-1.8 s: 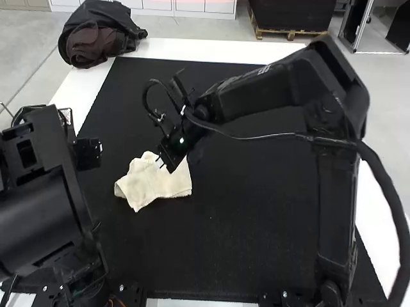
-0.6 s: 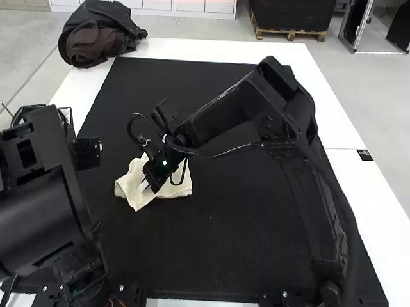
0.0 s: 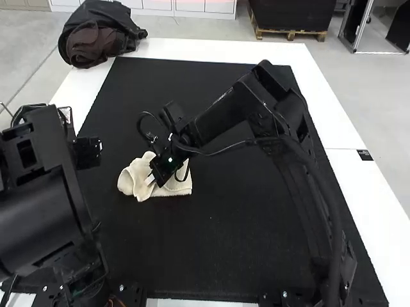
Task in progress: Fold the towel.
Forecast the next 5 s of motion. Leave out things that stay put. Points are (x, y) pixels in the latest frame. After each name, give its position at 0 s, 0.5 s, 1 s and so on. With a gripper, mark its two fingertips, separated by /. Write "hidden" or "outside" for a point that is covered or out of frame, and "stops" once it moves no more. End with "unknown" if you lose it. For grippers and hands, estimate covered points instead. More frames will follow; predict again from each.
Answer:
cream towel: (155, 177) (154, 174) (155, 171) (155, 168) (154, 168) stops
robot's left gripper: (67, 148)/(97, 141) (68, 148)/(98, 141) (68, 147)/(99, 140) (69, 145)/(99, 139) (69, 146)/(99, 139) (71, 151)/(101, 144) (72, 154)/(102, 147) (74, 158)/(103, 150) (73, 156)/(102, 148) (59, 98)/(92, 93) (82, 60)/(114, 57)
robot's right gripper: (146, 178)/(146, 178) (143, 173)/(143, 173) (145, 162)/(145, 162) (150, 158)/(150, 158) (141, 153)/(141, 153) (133, 159)/(133, 159) (129, 160)/(129, 160) (129, 160)/(129, 160) (126, 147)/(127, 147) (141, 78)/(158, 75) outside

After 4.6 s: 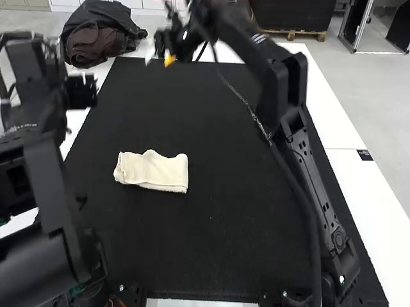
robot's left gripper: (62, 81)/(95, 77) (85, 58)/(117, 55) (88, 62)/(119, 58) (87, 64)/(119, 58) (89, 58)/(121, 52) (91, 53)/(125, 47) (87, 51)/(122, 45) (85, 40)/(122, 33) (72, 37)/(113, 33) (61, 33)/(106, 32) (60, 42)/(107, 46)
robot's right gripper: (146, 56)/(163, 53) outside (167, 11)/(185, 22) outside/(214, 16) (226, 8)/(244, 25) outside/(264, 1) outside outside/(288, 3) outside/(317, 7) outside/(333, 13) outside

